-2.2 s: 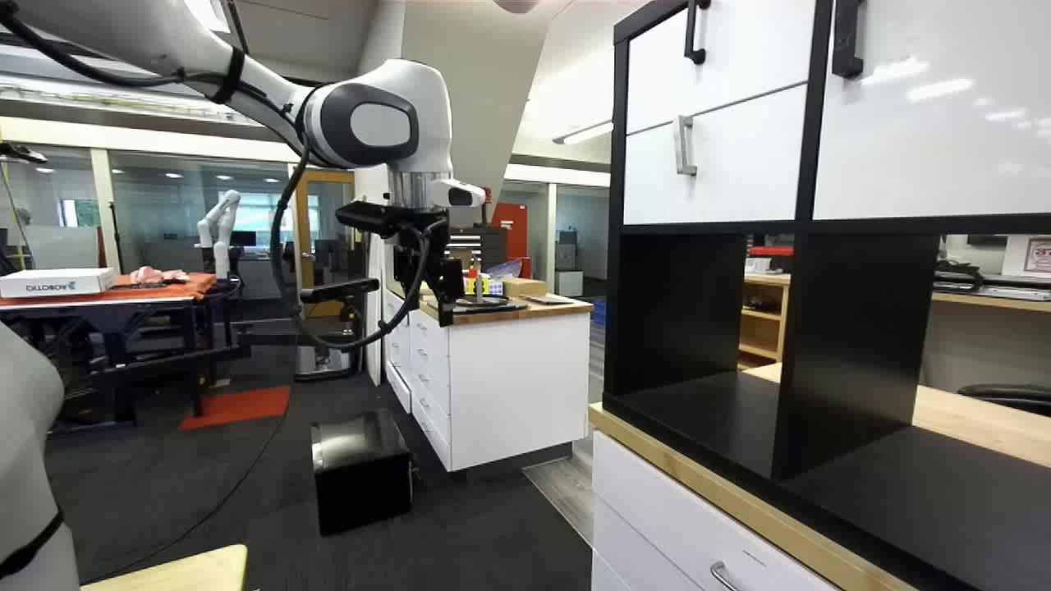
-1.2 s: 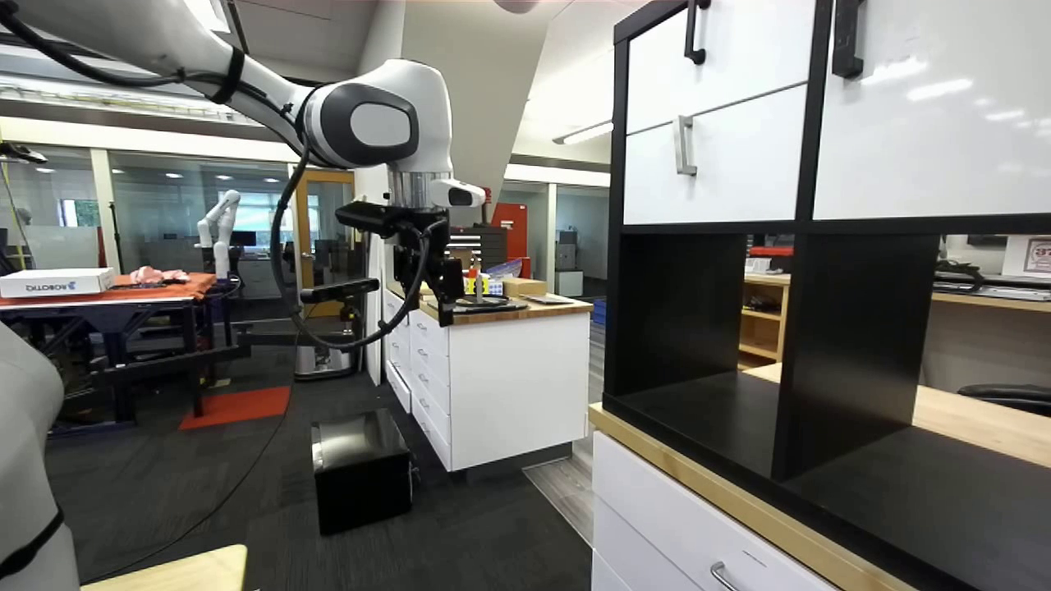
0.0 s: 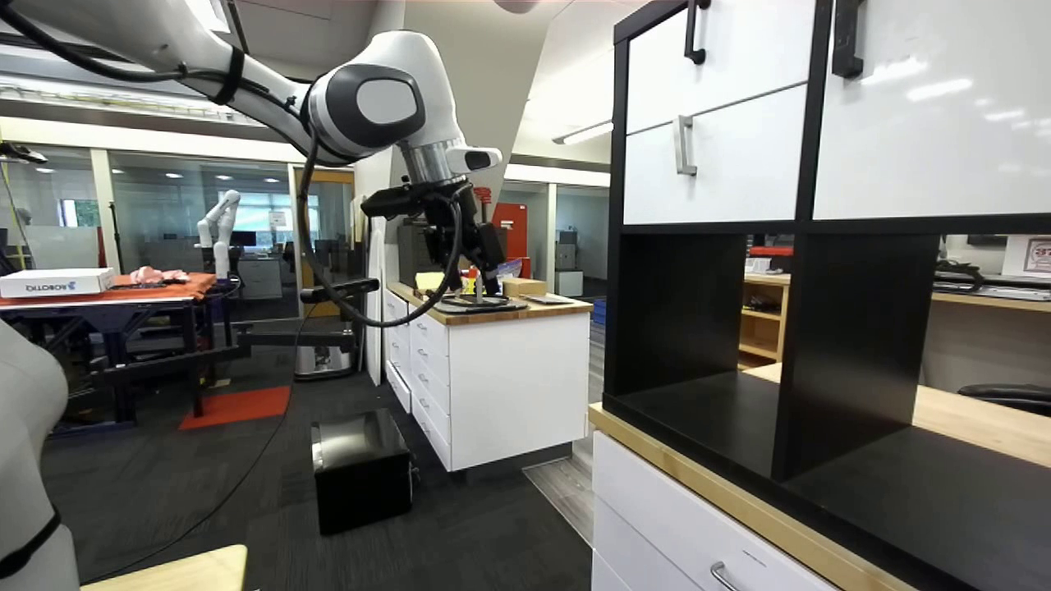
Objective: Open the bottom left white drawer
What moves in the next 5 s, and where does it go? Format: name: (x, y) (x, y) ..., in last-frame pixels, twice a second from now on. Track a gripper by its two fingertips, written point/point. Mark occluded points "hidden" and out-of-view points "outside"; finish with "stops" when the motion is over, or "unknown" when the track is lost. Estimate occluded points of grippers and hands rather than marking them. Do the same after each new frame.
gripper: (492, 293)/(458, 289) (539, 244)/(504, 249) (587, 201)/(550, 213) (634, 170)/(596, 188) (638, 171)/(600, 189) (643, 170)/(604, 188) (659, 137)/(620, 160) (682, 121)/(642, 145) (695, 124)/(659, 144) (690, 126)/(674, 134) (688, 127)/(681, 130)

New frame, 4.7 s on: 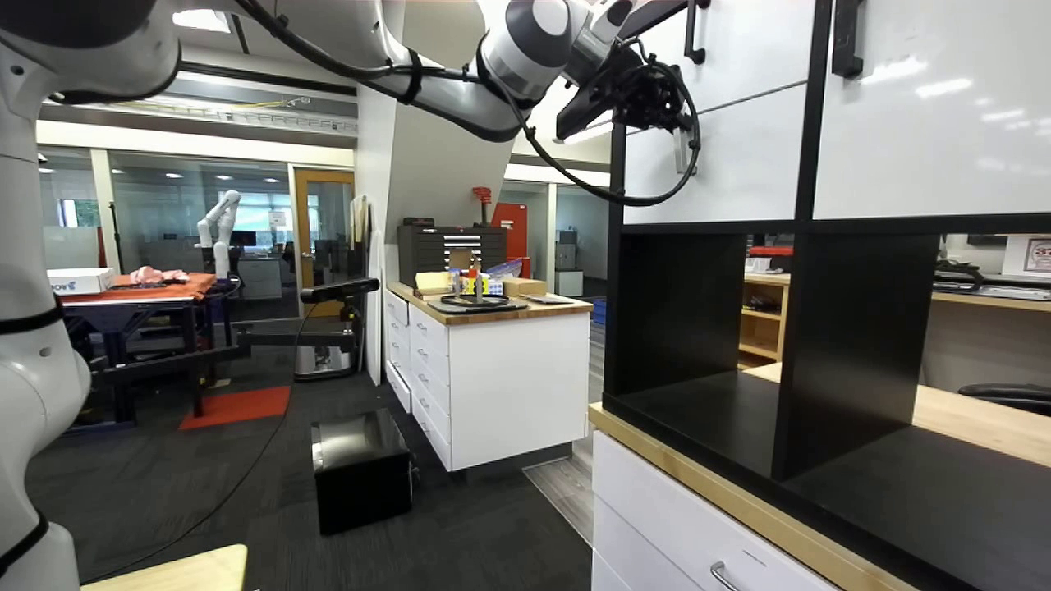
white drawer with silver handle: (716, 163) (716, 162) (711, 161) (696, 159) (680, 156) (668, 154) (658, 152) (651, 150) stops
gripper: (689, 126)/(679, 131) (687, 127)/(680, 130) (677, 125)/(671, 129) (657, 121)/(650, 125) (633, 117)/(627, 121) (614, 113)/(608, 118) (594, 110)/(589, 115) (586, 126)/(578, 131) (599, 226)/(576, 230) (580, 244)/(548, 246) (558, 248)/(524, 249)

